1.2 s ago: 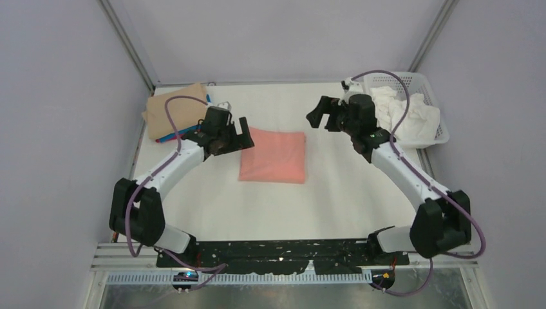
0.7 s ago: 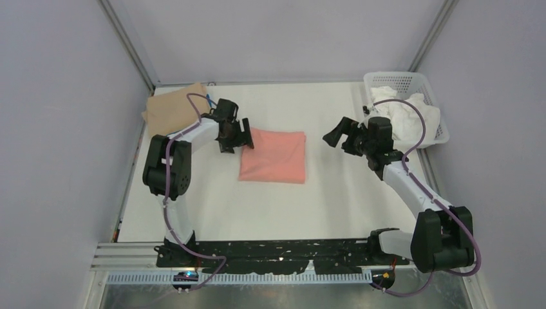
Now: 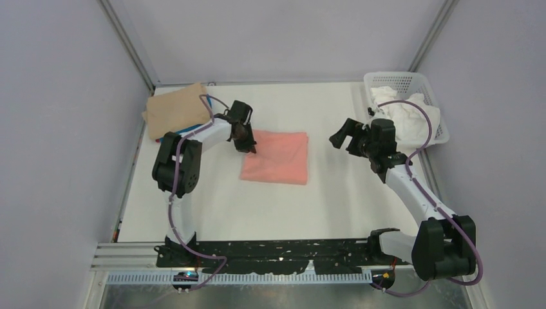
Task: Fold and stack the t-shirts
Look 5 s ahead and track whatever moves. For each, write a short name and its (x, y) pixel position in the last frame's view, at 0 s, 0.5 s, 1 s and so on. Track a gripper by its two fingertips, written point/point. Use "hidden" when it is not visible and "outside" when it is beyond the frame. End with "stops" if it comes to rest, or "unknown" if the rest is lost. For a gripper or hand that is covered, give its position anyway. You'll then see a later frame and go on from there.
folded salmon-pink t-shirt: (275, 157) (254, 135) (228, 112) (207, 99) (197, 88) (188, 96) (187, 99) (184, 102) stops
robot's left gripper: (254, 152)/(255, 152) (239, 124)/(239, 124) (208, 91)/(209, 91) (202, 76)/(202, 77) (182, 66)/(183, 66) (167, 84)/(168, 83) (166, 92)/(167, 92) (156, 96)/(157, 95) (141, 105)/(159, 95) (159, 97)/(177, 82) (173, 111)/(188, 95)
robot's right gripper: (331, 139)/(350, 145) (338, 139)/(358, 145) (347, 139)/(369, 145) (348, 139)/(370, 146) (347, 141)/(370, 148) (347, 143)/(369, 150) stops

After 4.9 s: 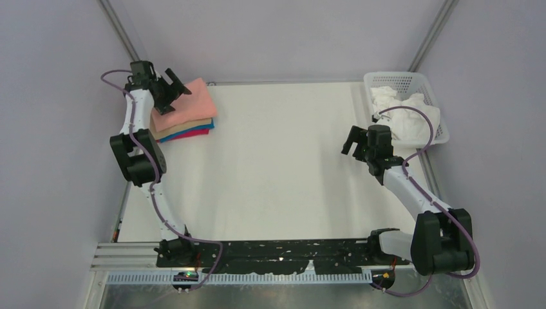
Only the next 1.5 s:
robot's left gripper: (175, 108)/(190, 92) (172, 116)/(186, 99) (166, 108)/(187, 93) (198, 180)/(221, 173)
robot's right gripper: (345, 146)/(367, 153) (344, 146)/(366, 152) (349, 142)/(372, 149) (362, 153)/(385, 163)

